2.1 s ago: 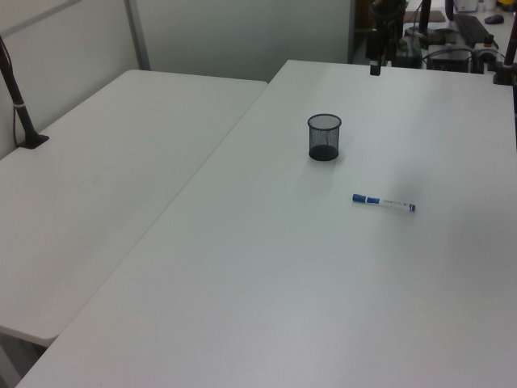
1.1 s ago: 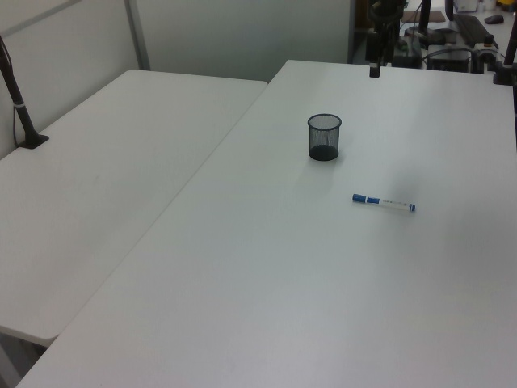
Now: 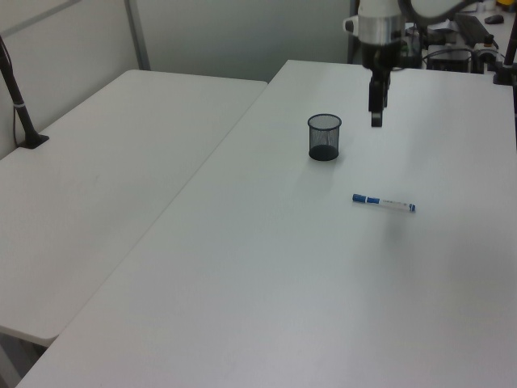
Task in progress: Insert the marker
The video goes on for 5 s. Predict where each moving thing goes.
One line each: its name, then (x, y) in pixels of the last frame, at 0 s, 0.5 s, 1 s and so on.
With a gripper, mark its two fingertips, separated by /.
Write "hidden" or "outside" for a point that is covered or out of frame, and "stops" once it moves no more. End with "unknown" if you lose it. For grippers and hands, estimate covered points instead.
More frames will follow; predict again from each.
blue and white marker: (384, 203) (384, 203) (384, 203) (384, 203) (384, 203) (384, 205) (383, 195) (381, 174) (389, 139) (376, 116) (339, 96)
gripper: (382, 108)/(377, 126) (387, 142)/(383, 161) (382, 168)/(378, 186) (371, 185)/(367, 202) (362, 194)/(359, 206) (357, 199)/(355, 203) (357, 199)/(355, 203) (354, 173)/(352, 177) (360, 129)/(359, 132) (347, 103)/(344, 106) (317, 81)/(314, 83)

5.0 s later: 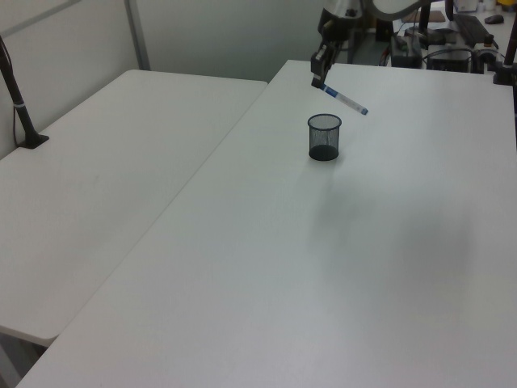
blue and white marker: (341, 98) (320, 83) (308, 72) (303, 79) (318, 95) (319, 103) (315, 108) (315, 115) (319, 125) (322, 131) (322, 133)
gripper: (319, 83)/(316, 86) (302, 65)/(298, 68) (293, 50)/(289, 52) (293, 58)/(289, 60) (307, 75)/(304, 77) (306, 84)/(303, 86) (300, 80)/(297, 82) (301, 96)/(298, 99) (306, 106)/(303, 109) (313, 97)/(298, 109) (339, 86)/(318, 100)

